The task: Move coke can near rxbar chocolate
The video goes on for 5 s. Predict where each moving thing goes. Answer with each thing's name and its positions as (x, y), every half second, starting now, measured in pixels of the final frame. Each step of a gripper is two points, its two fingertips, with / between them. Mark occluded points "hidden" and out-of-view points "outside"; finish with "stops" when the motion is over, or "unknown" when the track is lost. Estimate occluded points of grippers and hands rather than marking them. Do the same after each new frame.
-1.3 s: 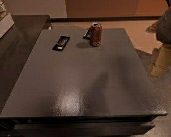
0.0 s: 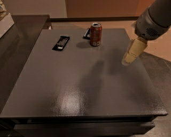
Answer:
red coke can: (96, 35) (96, 35) (96, 35) (96, 35) (96, 35) (95, 33) (95, 32) (83, 32) (73, 35) (70, 37) (68, 39)
robot gripper with tan fingers: (125, 64)/(125, 57) (111, 53)/(112, 46) (100, 43)/(102, 37) (95, 39)/(97, 34) (89, 36)/(91, 31) (90, 34)/(92, 29) (90, 32)/(92, 28) (79, 32)/(81, 28) (68, 35)/(70, 30) (66, 37)/(68, 32) (63, 39)/(65, 34)

